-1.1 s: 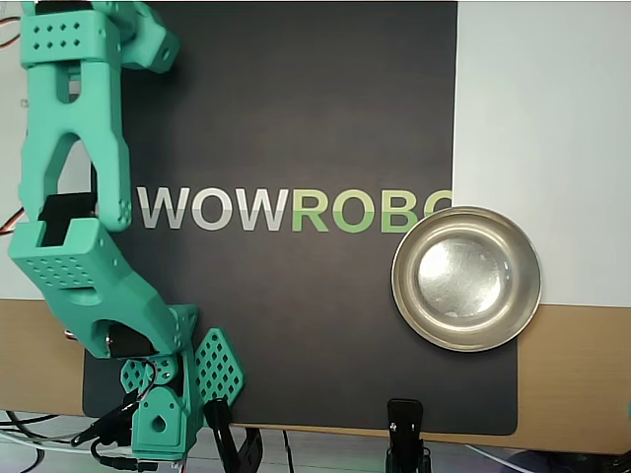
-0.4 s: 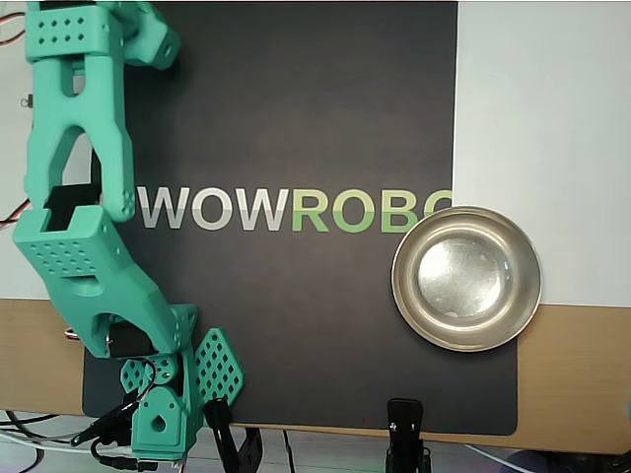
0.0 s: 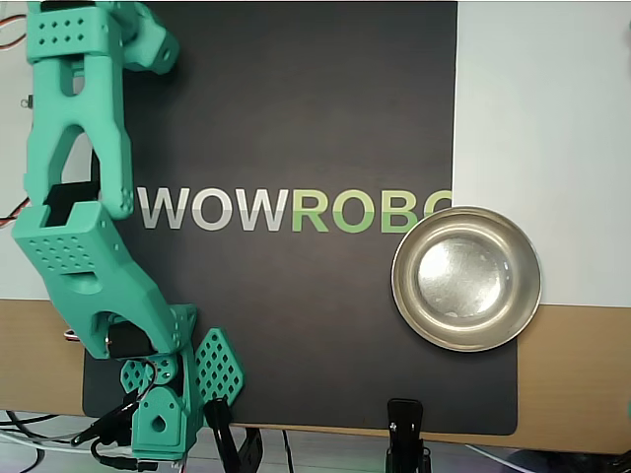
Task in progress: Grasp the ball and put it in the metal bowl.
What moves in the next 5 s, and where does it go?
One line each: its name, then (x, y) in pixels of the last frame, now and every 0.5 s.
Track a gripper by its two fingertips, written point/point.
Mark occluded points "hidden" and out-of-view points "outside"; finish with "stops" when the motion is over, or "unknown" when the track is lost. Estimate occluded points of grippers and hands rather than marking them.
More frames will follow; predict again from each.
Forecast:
orange ball with black band: hidden hidden hidden hidden hidden (177, 16) (258, 68) hidden hidden hidden hidden
green gripper: (150, 33)/(183, 41) (156, 33)/(187, 41) (156, 33)/(184, 40) (157, 34)/(186, 41) (159, 28)/(187, 36) (162, 14)/(190, 22) (244, 62)/(267, 77) (339, 140)/(355, 164) (402, 210)/(411, 238) (437, 262)/(442, 291) (464, 279)/(468, 309)

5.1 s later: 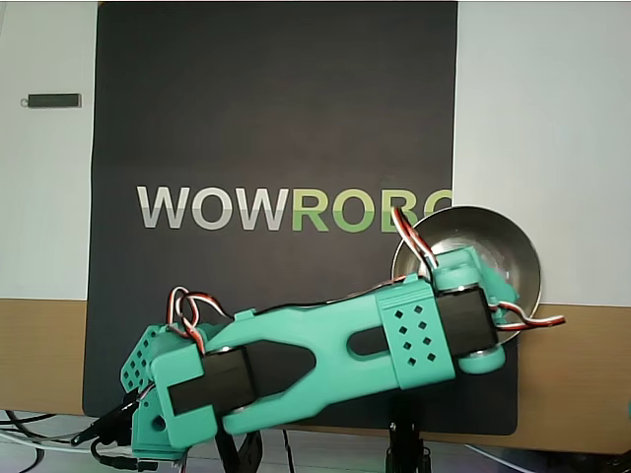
orange ball with black band: hidden hidden hidden hidden (434, 300) (444, 305) (450, 307) stops
green gripper: (469, 281)/(472, 310) (475, 282)/(478, 311) (478, 279)/(481, 316) (471, 245)/(479, 284) (307, 148)/(331, 176) (183, 125)/(213, 139) (142, 127)/(167, 132) (149, 131)/(164, 134) (155, 136)/(162, 136) (158, 142)/(165, 142) (161, 149)/(168, 149)

